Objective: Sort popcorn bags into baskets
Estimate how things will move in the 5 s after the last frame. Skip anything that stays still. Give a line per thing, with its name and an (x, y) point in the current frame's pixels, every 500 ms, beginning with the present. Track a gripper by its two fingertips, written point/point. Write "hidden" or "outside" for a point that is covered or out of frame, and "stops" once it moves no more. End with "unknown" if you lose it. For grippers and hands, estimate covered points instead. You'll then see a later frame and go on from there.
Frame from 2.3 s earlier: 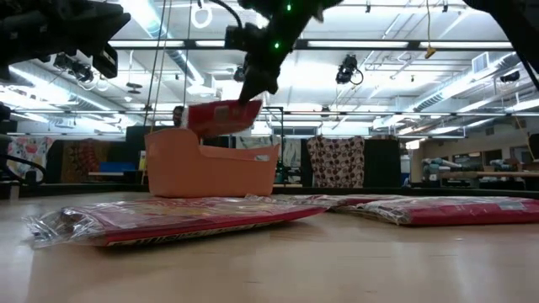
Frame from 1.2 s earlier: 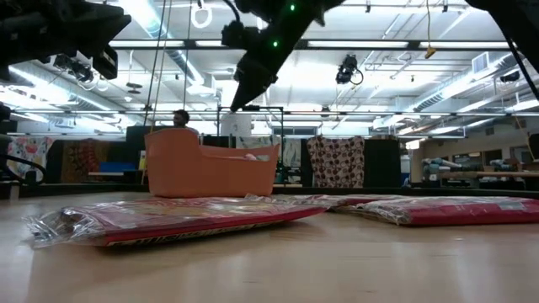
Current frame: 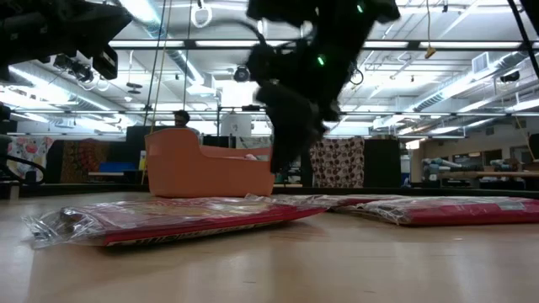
red popcorn bag: (339, 203) (336, 190) (334, 178) (332, 165) (325, 139) (318, 112) (287, 98) (249, 88) (234, 100) (232, 114) (232, 120)
left gripper: (133, 18)/(125, 10) (133, 18)/(125, 10) (132, 18)/(124, 11) (131, 19)/(124, 11) (131, 19)/(124, 11) (131, 19)/(124, 11) (132, 22)/(124, 14) (133, 25)/(125, 17) (136, 31)/(129, 24) (140, 37)/(134, 30) (141, 40)/(136, 33)
right gripper: (274, 173)/(284, 167) (279, 158)/(287, 154) (284, 144)/(289, 141) (289, 130)/(292, 129) (295, 94)/(298, 93) (301, 58)/(304, 58) (278, 45)/(281, 45) (249, 38)/(251, 38) (238, 54)/(240, 54) (238, 72)/(240, 72) (235, 80)/(237, 80)

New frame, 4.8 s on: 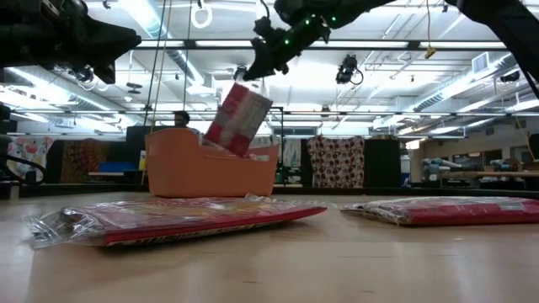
red popcorn bag: (238, 119) (224, 122) (223, 128) (235, 145) (237, 152) (236, 155) stops
red popcorn bag: (451, 211) (451, 211) (451, 211) (451, 211) (451, 211) (451, 211) (451, 211) (451, 211) (451, 211) (452, 210) (423, 187)
left gripper: (141, 40)/(136, 33) (141, 40)/(136, 33) (141, 40)/(136, 33) (141, 40)/(136, 34) (143, 43)/(137, 37) (145, 47)/(140, 42) (146, 50)/(141, 44) (145, 45)/(140, 39) (144, 41)/(139, 34) stops
right gripper: (243, 79)/(246, 79) (222, 81)/(224, 81) (221, 85)/(223, 85) (240, 110)/(243, 110) (245, 118)/(248, 117) (237, 116)/(242, 114) (249, 121)/(253, 118) (336, 154)/(331, 151) (423, 188)/(409, 184) (456, 205)/(442, 200) (422, 184)/(416, 180)

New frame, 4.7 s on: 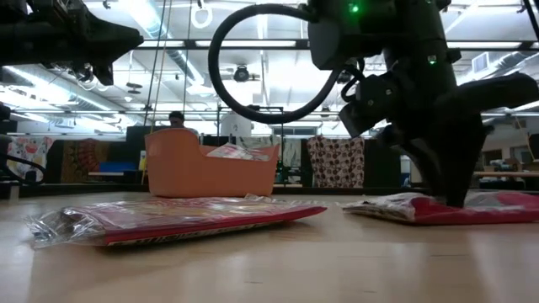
red popcorn bag: (452, 209) (404, 173) (312, 138) (243, 116) (231, 120) (233, 135) (235, 149) (234, 154) stops
right gripper: (456, 207)/(444, 201) (399, 169)/(397, 166) (311, 134)/(313, 132) (246, 113)/(248, 111) (232, 116)/(236, 114) (234, 130)/(238, 128) (235, 144)/(240, 142) (224, 136)/(230, 134) (210, 124)/(216, 121) (216, 142)/(219, 138) (235, 187)/(233, 181)

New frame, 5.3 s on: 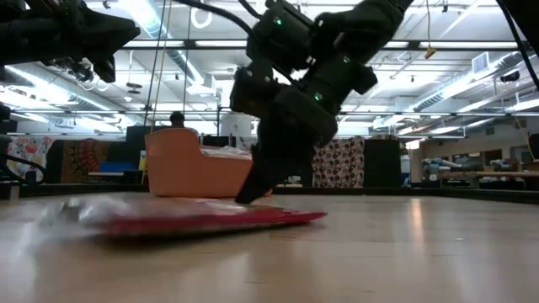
red popcorn bag: (183, 217) (194, 209) (204, 190) (207, 142) (200, 95) (208, 117) (234, 144) (235, 153) stops
right gripper: (240, 203)/(237, 199) (245, 203)/(243, 200) (232, 170)/(232, 167) (211, 102)/(213, 101) (204, 55)/(207, 54) (216, 86)/(219, 85) (242, 126)/(245, 125) (257, 136)/(261, 133) (269, 123)/(273, 121) (287, 105)/(291, 103) (315, 90)/(318, 86)

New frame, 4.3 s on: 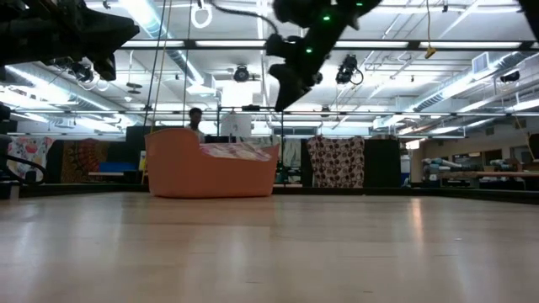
right gripper: (276, 111)/(280, 109) (304, 96)/(307, 93) (331, 80)/(334, 76) (359, 65)/(360, 60) (373, 74)/(374, 66) (378, 77)/(380, 68) stops

